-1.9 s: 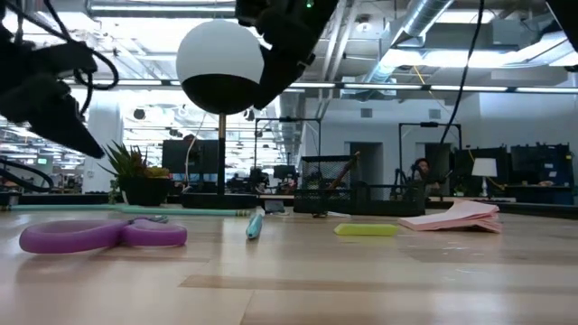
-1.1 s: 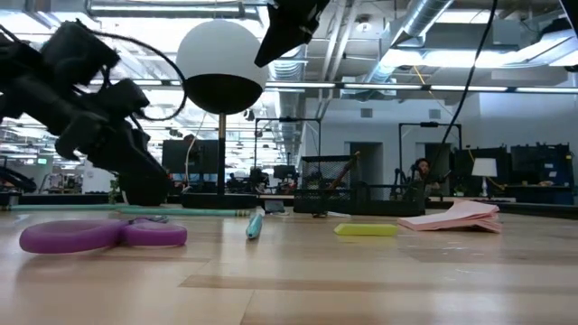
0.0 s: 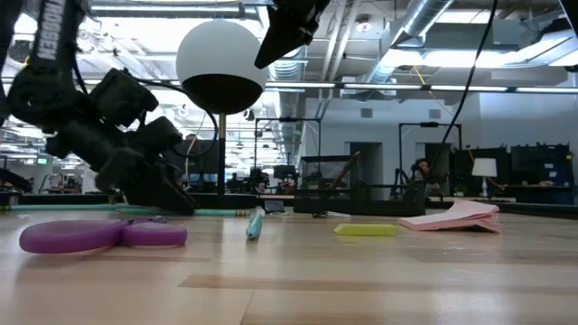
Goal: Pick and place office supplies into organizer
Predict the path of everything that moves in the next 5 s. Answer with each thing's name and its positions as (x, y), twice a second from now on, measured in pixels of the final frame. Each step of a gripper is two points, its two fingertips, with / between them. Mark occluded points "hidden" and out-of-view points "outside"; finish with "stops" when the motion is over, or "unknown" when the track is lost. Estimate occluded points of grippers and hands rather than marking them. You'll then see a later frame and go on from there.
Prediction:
teal pencil: (182, 211) (182, 211) (182, 211) (182, 212) (182, 212) (188, 201) (195, 190) (201, 182) (211, 180) (220, 185) (250, 159)
robot's left gripper: (188, 226)/(182, 227) (195, 229)/(192, 230) (194, 232)/(192, 232) (201, 233)/(201, 233) (206, 224)/(205, 224) (213, 205)/(212, 205) (230, 186)/(230, 186) (245, 171)/(245, 171) (250, 169)/(250, 169) (251, 169)/(249, 167) (259, 142)/(257, 136)
robot's right gripper: (258, 66)/(258, 66) (261, 68)/(261, 68) (261, 68)/(261, 68) (267, 73)/(267, 73) (258, 112)/(261, 114) (240, 142)/(247, 144) (238, 156)/(243, 156) (252, 178)/(257, 176) (258, 181)/(259, 180) (258, 181)/(258, 181) (297, 183)/(297, 182)

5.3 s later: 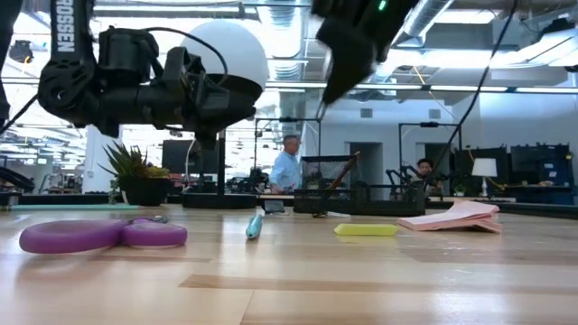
teal pencil: (287, 115) (356, 93) (352, 121) (348, 147) (345, 164) stops
teal pencil: (70, 208) (70, 208) (70, 208) (70, 208) (70, 208) (70, 208) (70, 208) (72, 208) (76, 209) (80, 210) (87, 213)
robot's left gripper: (255, 109)/(254, 102) (248, 131)/(247, 125) (248, 135)/(247, 130) (245, 145)/(245, 141) (228, 182)/(230, 181) (205, 187)/(207, 186) (132, 171)/(134, 172) (114, 197)/(117, 198) (114, 206)/(119, 206) (140, 197)/(140, 197) (177, 179)/(177, 179)
robot's right gripper: (326, 103)/(327, 102) (384, 86)/(384, 86) (378, 105)/(379, 105) (364, 140)/(364, 139) (346, 117)/(346, 111) (341, 65)/(345, 63) (320, 95)/(324, 91) (316, 105)/(321, 100) (318, 99)/(322, 95) (319, 99)/(323, 95) (311, 93)/(315, 89)

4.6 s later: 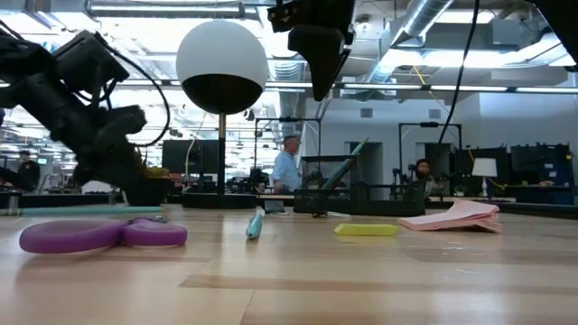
teal pencil: (81, 210) (88, 213) (93, 215) (96, 216) (97, 217) (97, 217) (99, 214) (104, 212) (108, 210) stops
robot's left gripper: (151, 191)/(151, 191) (188, 162)/(188, 162) (238, 83)/(238, 83) (232, 151)/(232, 151) (131, 135)/(131, 135) (81, 195)/(81, 195) (82, 206)/(82, 206) (66, 92)/(66, 92) (57, 89)/(57, 89) stops
robot's right gripper: (319, 99)/(323, 95) (301, 86)/(306, 83) (316, 163)/(325, 157) (340, 56)/(350, 55) (311, 76)/(314, 85) (279, 99)/(279, 106) (202, 117)/(204, 122) (157, 161)/(156, 163) (154, 194)/(154, 194) (160, 211)/(161, 210) (151, 233)/(152, 233)

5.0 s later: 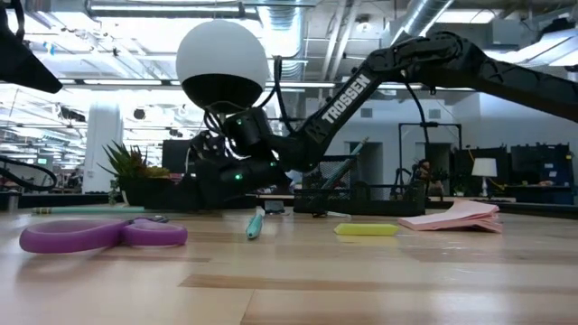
teal pencil: (108, 210) (108, 210) (111, 210) (114, 211) (117, 213) (144, 210) (163, 209) (168, 209) stops
robot's left gripper: (57, 88)/(57, 88) (56, 89)/(56, 89) (57, 89)/(57, 89) (55, 92)/(55, 92) (67, 86)/(67, 86) (74, 99)/(75, 100) (68, 103)/(70, 105) (93, 142)/(99, 145) (131, 180)/(133, 179) (132, 195)/(138, 193) (140, 207)/(146, 204)
robot's right gripper: (151, 233)/(152, 233) (154, 240)/(155, 239) (155, 240)/(155, 240) (122, 215)/(123, 215) (154, 175)/(154, 175) (123, 208)/(128, 207) (123, 224)/(130, 220) (200, 107)/(204, 111) outside outside (264, 7)/(264, 16)

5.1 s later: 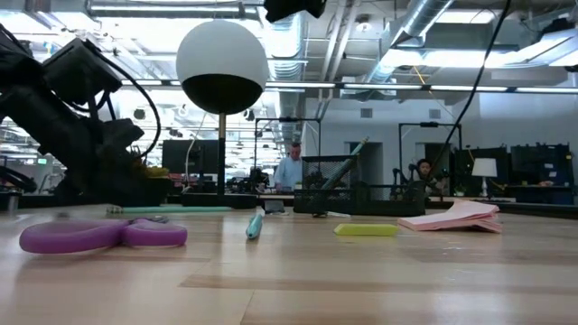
teal pencil: (170, 209) (175, 211) (179, 212) (179, 212) (179, 212) (177, 212) (175, 212) (175, 212) (175, 212) (179, 212) (204, 214)
robot's left gripper: (140, 208)/(145, 205) (172, 169)/(176, 162) (209, 168)/(211, 165) (138, 203)/(139, 204) (135, 190)/(138, 192) (128, 210)/(131, 213) (122, 216)/(124, 214) (124, 222)/(127, 221) (128, 224)/(132, 225) (133, 224)/(134, 224) (156, 219)/(157, 219)
robot's right gripper: (268, 10)/(269, 20) (277, 8)/(279, 17) (308, 14)/(308, 20) (331, 103)/(334, 101) (323, 107)/(327, 105) (323, 107)/(327, 105) (323, 107)/(326, 105) (323, 107)/(326, 105) (323, 107)/(326, 105) (311, 100)/(316, 99) (300, 157)/(303, 154)

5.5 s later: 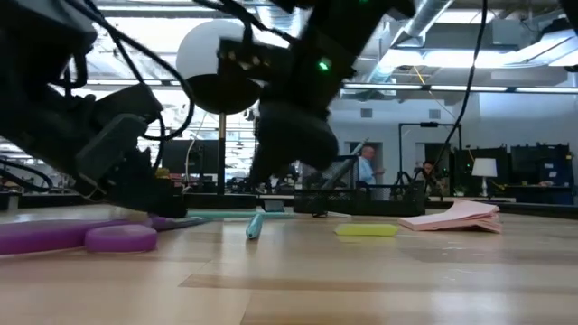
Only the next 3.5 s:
teal pencil: (229, 215) (249, 207) (262, 164) (258, 161) (256, 169) (269, 155) (292, 108) (315, 62)
robot's left gripper: (181, 216)/(182, 216) (207, 203)/(208, 203) (218, 159)/(219, 159) (210, 161)/(211, 161) (210, 162)/(210, 162) (212, 154)/(215, 152) (205, 44)/(208, 37) (177, 49)/(179, 43)
robot's right gripper: (253, 183)/(254, 174) (230, 180)/(231, 174) (233, 181)/(234, 175) (239, 183)/(241, 177) (241, 183)/(242, 179) (245, 185)/(245, 185) (262, 150)/(262, 149) (304, 26)/(304, 27)

